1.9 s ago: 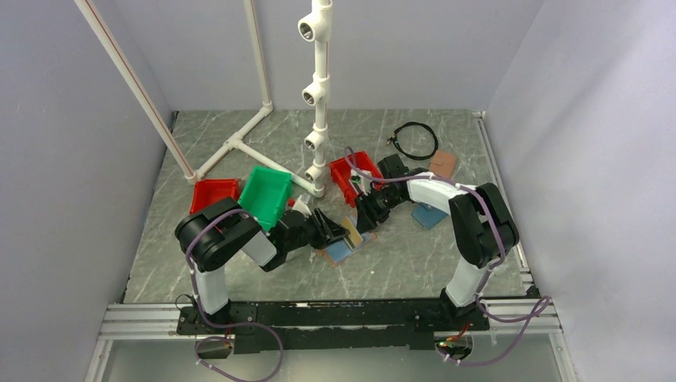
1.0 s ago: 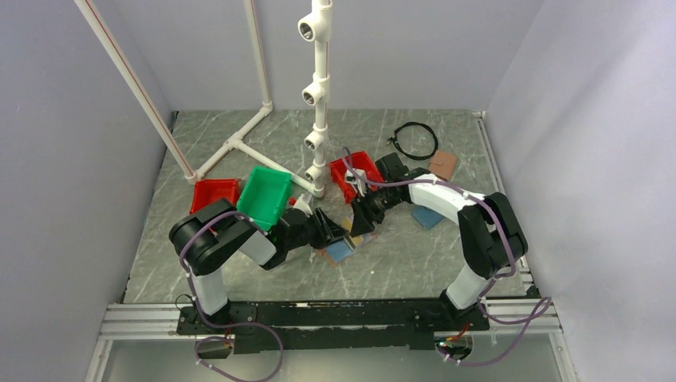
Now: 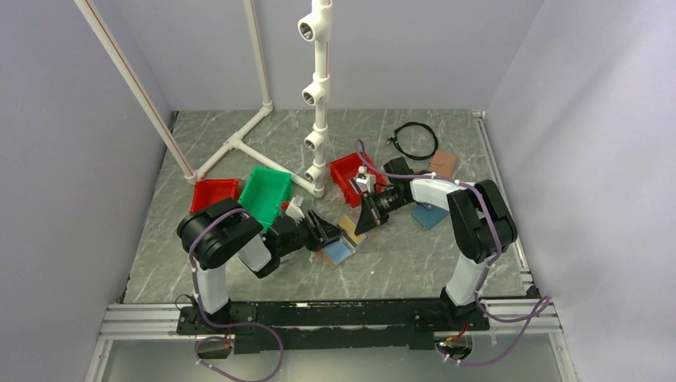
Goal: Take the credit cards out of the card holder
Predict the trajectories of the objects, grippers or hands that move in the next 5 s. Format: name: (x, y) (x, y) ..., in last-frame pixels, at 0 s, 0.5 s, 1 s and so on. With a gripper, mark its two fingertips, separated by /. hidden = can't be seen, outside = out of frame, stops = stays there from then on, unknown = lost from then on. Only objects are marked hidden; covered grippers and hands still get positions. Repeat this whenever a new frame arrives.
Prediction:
brown card holder with blue sleeves: (343, 244) (346, 240) (344, 236) (342, 242) (341, 246) (340, 249) (337, 252) (335, 256) stops
gold credit card: (351, 231) (352, 228) (351, 227) (351, 235) (352, 242) (349, 246) (342, 249) (339, 251) (334, 252) (325, 252) (329, 243)
robot's left gripper: (339, 236)/(345, 231) (342, 232)/(346, 226) (342, 228)/(342, 228) (343, 234)/(343, 234) (342, 239)/(342, 239) (338, 242)/(338, 242) (334, 245)/(334, 245) (331, 245)/(331, 245) (327, 246)/(327, 246) (318, 248)/(318, 248) (322, 239)/(322, 239)
robot's right gripper: (355, 233)/(355, 233) (354, 231)/(354, 231) (355, 232)/(355, 232) (355, 233)/(358, 232) (358, 233)/(359, 233) (359, 234)/(359, 234) (359, 234)/(359, 234) (346, 244)/(347, 243) (350, 241)/(351, 241) (351, 242)/(351, 241) (355, 226)/(355, 224)

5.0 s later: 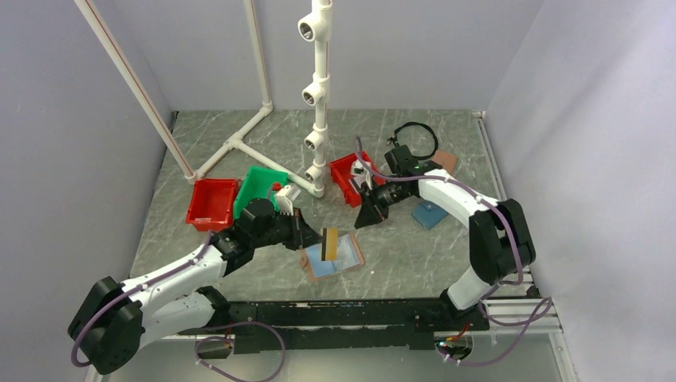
gold credit card: (330, 244) (313, 232) hidden hidden (264, 208) (264, 207) hidden hidden (264, 206) stops
robot's left gripper: (322, 239)/(322, 239) (306, 228)/(306, 228) (270, 197)/(270, 197) (258, 186)/(258, 186) (250, 192)/(262, 195) (254, 201)/(280, 201) (293, 231)/(308, 227) (320, 248)/(332, 246) (328, 250)/(341, 247) (334, 250)/(347, 246) (342, 248)/(342, 248)
robot's right gripper: (355, 227)/(355, 225) (361, 221)/(361, 219) (364, 224)/(364, 221) (364, 224)/(364, 222) (365, 224)/(365, 221) (366, 223)/(366, 220) (369, 242)/(368, 236) (362, 244)/(362, 244) (357, 245)/(357, 245) (356, 241)/(356, 241) (353, 242)/(353, 242)

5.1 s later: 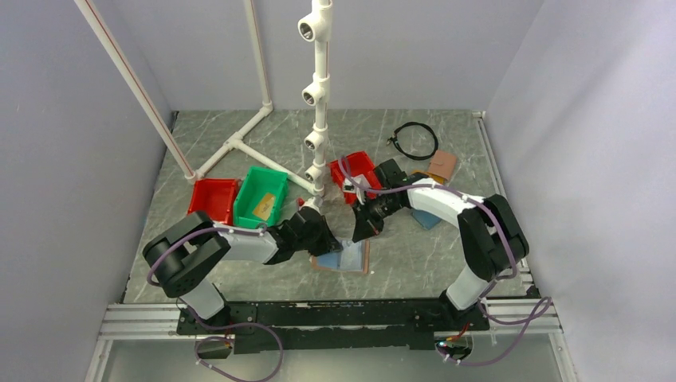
robot's left gripper: (341, 248)/(341, 248) (339, 247)/(339, 247) (339, 247)/(339, 247) (339, 248)/(339, 248) (336, 250)/(342, 248) (334, 251)/(341, 247) (330, 251)/(338, 246) stops
robot's right gripper: (353, 240)/(353, 240) (356, 241)/(356, 241) (358, 247)/(358, 247) (353, 251)/(353, 250) (345, 250)/(346, 248) (342, 251)/(343, 250) (340, 251)/(340, 250) (339, 253)/(340, 250) (339, 254)/(340, 251) stops

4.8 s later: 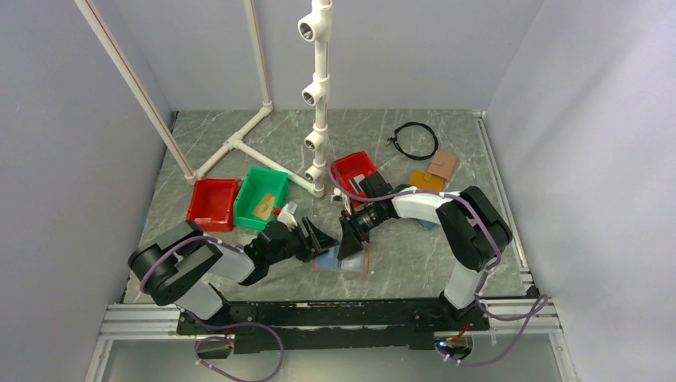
brown card holder with blue sleeves: (340, 255) (340, 254) (339, 252) (337, 245) (339, 236) (342, 231) (342, 229) (343, 230) stops
silver credit card with black stripe: (351, 256) (346, 255) (341, 252) (338, 244) (339, 235) stops
robot's left gripper: (328, 249)/(338, 242) (327, 250)/(335, 244) (328, 247)/(328, 247) (331, 239)/(331, 239) (335, 232)/(335, 232) (338, 229)/(338, 229) (339, 228)/(339, 228) (337, 230)/(338, 230) (331, 229)/(333, 229) (329, 231)/(332, 230) (332, 236)/(336, 234)
robot's right gripper: (338, 258)/(339, 253) (339, 258)/(340, 253) (345, 248)/(346, 244) (346, 239)/(347, 236) (347, 235)/(348, 233) stops

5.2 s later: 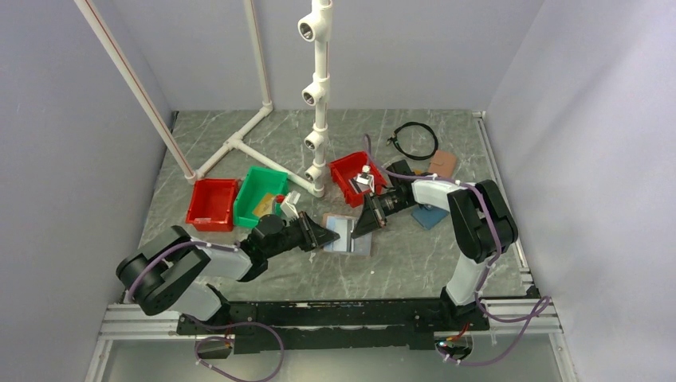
brown card holder with blue sleeves: (346, 234) (345, 234) (346, 235) (347, 235) (349, 235) (350, 236) (353, 236) (353, 237) (347, 238) (339, 240) (318, 252)
robot's left gripper: (338, 235)/(338, 235) (334, 233)/(334, 233) (331, 231)/(331, 231) (334, 236)/(335, 235) (337, 236)/(337, 236) (333, 236)/(333, 236) (333, 238)/(335, 236) (336, 237)/(340, 235) (338, 236)/(338, 236) (332, 236)/(332, 236) (323, 240)/(323, 240)

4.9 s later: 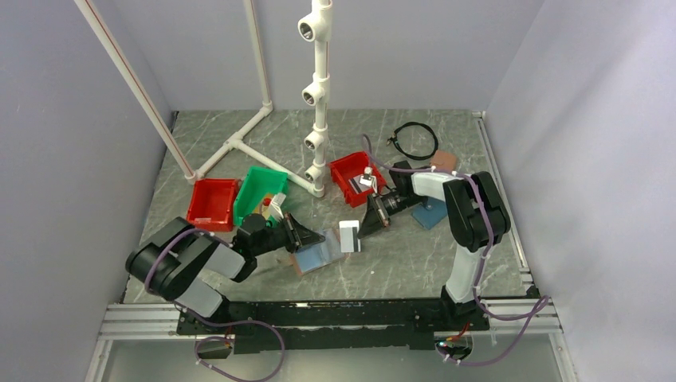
brown card holder with blue sleeves: (317, 252) (326, 252) (326, 252) (325, 254) (325, 257) (337, 257) stops
silver credit card with black stripe: (350, 236) (356, 222) (369, 163) (365, 173) (358, 181) stops
robot's left gripper: (324, 238)/(324, 238) (322, 244)/(322, 244) (323, 244)/(323, 244) (324, 245)/(324, 245) (326, 246)/(326, 246) (339, 245)/(339, 245) (323, 256)/(323, 255) (303, 246)/(319, 242) (317, 245)/(327, 241) (331, 248)/(340, 244) (335, 252)/(343, 248)
robot's right gripper: (357, 236)/(357, 236) (364, 223)/(364, 223) (378, 165)/(378, 165) (371, 173)/(371, 173) (371, 175)/(375, 172) (379, 210)/(389, 187) (370, 254)/(369, 231) (365, 249)/(365, 244) (359, 245)/(359, 241) (355, 243)/(357, 237) (353, 244)/(356, 242)

